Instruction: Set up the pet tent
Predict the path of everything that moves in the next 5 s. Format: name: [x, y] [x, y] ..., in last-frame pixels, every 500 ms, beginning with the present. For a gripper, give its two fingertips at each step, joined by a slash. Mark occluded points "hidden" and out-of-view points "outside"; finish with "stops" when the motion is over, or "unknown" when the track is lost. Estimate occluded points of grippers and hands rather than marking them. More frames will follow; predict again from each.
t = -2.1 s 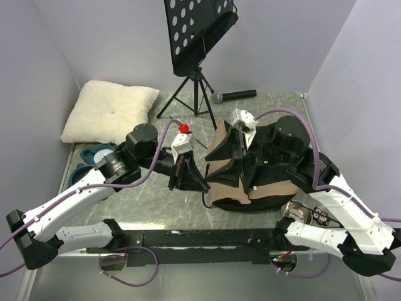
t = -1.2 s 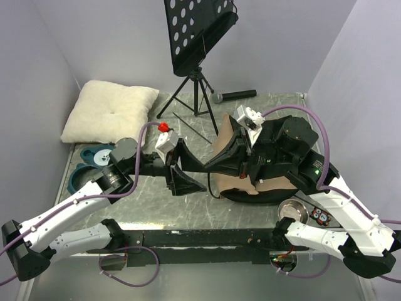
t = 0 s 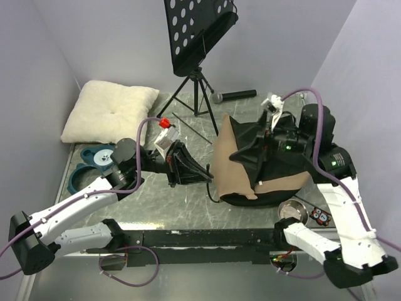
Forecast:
tan and black fabric pet tent: [262, 162] [262, 162] [262, 162] [263, 157] [266, 148] [264, 150] [262, 152] stops
flexible black tent pole: [248, 186] [248, 186] [248, 186] [251, 183] [257, 178] [253, 181] [249, 186] stops
long thin black tent pole: [273, 176] [273, 176] [273, 176] [271, 173] [267, 168] stops
robot's left gripper: [212, 178]/[212, 178] [214, 178]/[214, 178] [215, 177]/[215, 177] [220, 175]/[220, 175] [235, 186]/[235, 186] [218, 188]/[218, 188] [213, 189]/[213, 189] [212, 193]/[212, 193] stops
robot's right gripper: [228, 155]/[235, 138] [245, 162]/[258, 165] [244, 174]/[259, 181] [242, 172]/[242, 172] [235, 169]/[235, 169] [236, 158]/[243, 158] [241, 176]/[242, 152] [230, 171]/[224, 153] [226, 177]/[219, 162] [226, 180]/[222, 173] [222, 172]/[222, 172]

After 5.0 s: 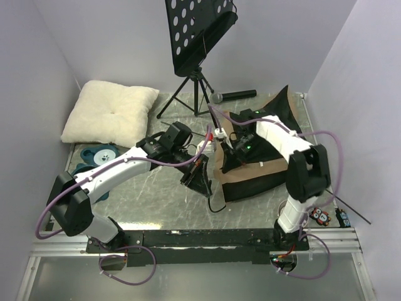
tan and black fabric pet tent: [261, 150] [260, 146] [258, 141] [257, 136] [253, 142] [250, 154] [248, 157] [247, 154] [247, 154] [249, 158] [248, 160]
flexible black tent pole: [249, 184] [248, 178] [245, 168] [243, 164] [225, 166] [210, 173] [208, 169] [206, 165] [206, 165] [216, 177] [224, 187]
long thin black tent pole: [266, 169] [266, 168] [264, 162] [263, 163] [246, 166] [243, 174] [246, 182] [243, 179] [243, 179] [253, 187] [260, 187]
robot's left gripper: [210, 195]/[210, 195] [212, 187]/[212, 187] [213, 163]/[213, 163] [214, 166]/[214, 166] [206, 176]/[206, 176] [178, 124]/[181, 133] [153, 116]/[155, 135] [163, 128]/[159, 153] [160, 132]/[158, 140] [182, 135]/[182, 135] [205, 151]/[205, 151]
robot's right gripper: [222, 172]/[222, 172] [222, 173]/[222, 173] [217, 157]/[217, 157] [214, 150]/[214, 150] [215, 145]/[215, 145] [220, 140]/[220, 140] [225, 125]/[225, 125] [224, 127]/[224, 127] [223, 128]/[223, 128] [214, 131]/[214, 131] [207, 138]/[207, 138]

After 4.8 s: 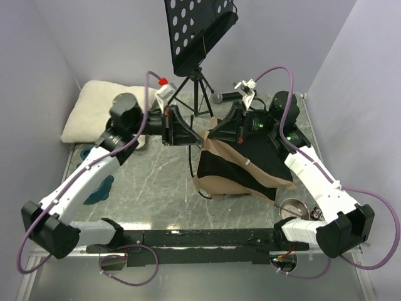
tan and black fabric pet tent: [248, 159] [247, 162] [247, 162] [248, 163] [250, 164] [251, 164] [252, 166] [253, 171] stops
flexible black tent pole: [224, 186] [224, 189] [224, 190] [226, 192] [228, 194] [228, 194] [229, 196] [228, 199] stops
long thin black tent pole: [260, 187] [260, 188] [261, 188] [267, 188] [271, 189] [272, 189] [274, 191] [276, 198] stops
robot's left gripper: [203, 142]/[203, 142] [206, 164]/[206, 164] [204, 169]/[204, 169] [204, 173]/[204, 173] [206, 174]/[206, 174] [207, 176]/[207, 176] stops
robot's right gripper: [208, 135]/[208, 135] [206, 141]/[206, 141] [206, 142]/[206, 142] [208, 140]/[208, 140] [209, 139]/[209, 139] [209, 140]/[209, 140] [209, 140]/[209, 140] [211, 144]/[211, 144] stops

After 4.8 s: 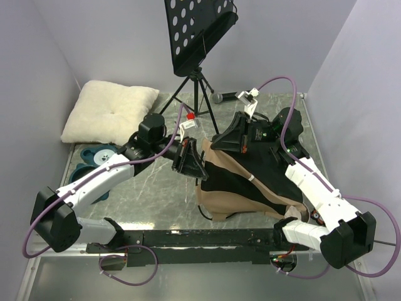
tan and black fabric pet tent: [252, 172] [252, 172] [252, 172] [252, 172] [251, 172] [253, 174] [256, 175] [258, 172] [258, 172] [258, 171] [238, 156]
flexible black tent pole: [227, 201] [227, 201] [227, 201] [227, 201] [226, 200] [231, 199] [238, 204] [244, 204] [246, 204] [245, 203] [235, 188]
long thin black tent pole: [275, 197] [275, 196] [274, 196] [274, 195] [272, 193] [266, 198] [264, 201] [266, 195] [266, 194] [266, 194] [235, 187]
robot's left gripper: [208, 179]/[208, 179] [207, 177]/[207, 178] [206, 175]/[206, 175] [207, 176]/[207, 176] [205, 166]/[205, 166] [175, 145]/[177, 152] [167, 134]/[174, 145] [202, 132]/[202, 150] [220, 138]/[218, 156] [233, 145]/[231, 155] [206, 133]/[206, 133]
robot's right gripper: [211, 145]/[211, 145] [211, 145]/[211, 145] [210, 145]/[210, 145] [209, 145]/[209, 145] [207, 147]/[207, 147] [211, 156]/[211, 156] [229, 196]/[225, 175] [243, 200]/[242, 196] [245, 201]/[244, 197] [245, 201]/[243, 195] [245, 197]/[245, 172]

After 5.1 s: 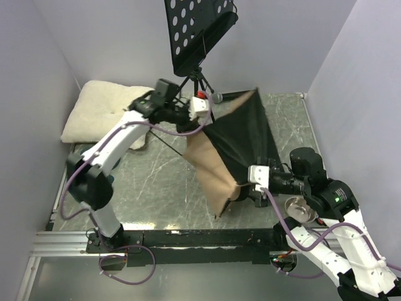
tan and black fabric pet tent: [233, 152] [223, 163] [228, 161] [233, 162] [233, 167] [229, 171] [226, 172] [226, 174] [226, 176] [230, 180] [228, 180]
flexible black tent pole: [233, 184] [233, 196] [238, 194] [228, 192] [224, 195] [223, 199] [222, 201] [220, 204] [221, 206] stops
long thin black tent pole: [229, 185] [214, 194] [216, 189] [224, 173] [223, 172] [217, 174] [210, 173] [210, 168] [209, 174] [212, 170] [211, 169]
robot's left gripper: [200, 129]/[200, 129] [195, 137]/[195, 137] [200, 135]/[200, 135] [198, 132]/[198, 132] [201, 137]/[201, 137] [197, 142]/[197, 142] [194, 148]/[194, 148] [194, 145]/[194, 145] [177, 121]/[186, 139] [171, 132]/[175, 152] [175, 142]/[178, 160]
robot's right gripper: [245, 194]/[247, 167] [254, 166]/[270, 138] [268, 149]/[290, 125] [282, 134]/[314, 111] [215, 136]/[228, 113] [196, 153]/[204, 129] [197, 160]/[202, 136] [202, 162]/[206, 140] [208, 150]/[208, 150] [209, 152]/[209, 152] [209, 154]/[209, 154]

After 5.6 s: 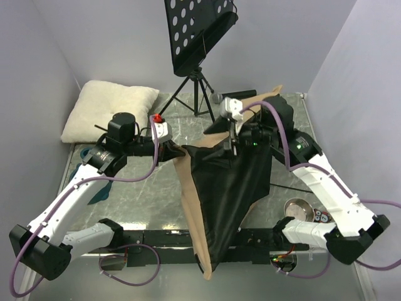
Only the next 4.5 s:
tan and black fabric pet tent: [227, 179] [227, 178] [228, 176] [233, 176] stops
flexible black tent pole: [219, 209] [221, 208] [223, 206] [230, 207] [232, 208] [232, 209] [233, 210] [233, 211] [225, 210] [226, 209]
long thin black tent pole: [211, 167] [209, 168] [207, 169] [210, 166] [210, 166] [209, 168] [210, 168] [212, 167] [214, 161] [214, 159]
robot's left gripper: [185, 153]/[185, 153] [185, 149]/[185, 149] [184, 151]/[184, 152] [167, 131]/[175, 155] [184, 134]/[190, 154] [189, 139]/[193, 155] [195, 151]/[196, 156] [187, 144]/[190, 155] [193, 154]/[193, 154] [193, 151]/[193, 151]
robot's right gripper: [202, 160]/[203, 133] [185, 161]/[192, 136] [187, 150]/[187, 150] [195, 151]/[195, 151] [194, 152]/[194, 152] [194, 154]/[194, 154] [194, 154]/[194, 154] [196, 156]/[196, 156] [194, 154]/[195, 147] [195, 158]/[197, 147]

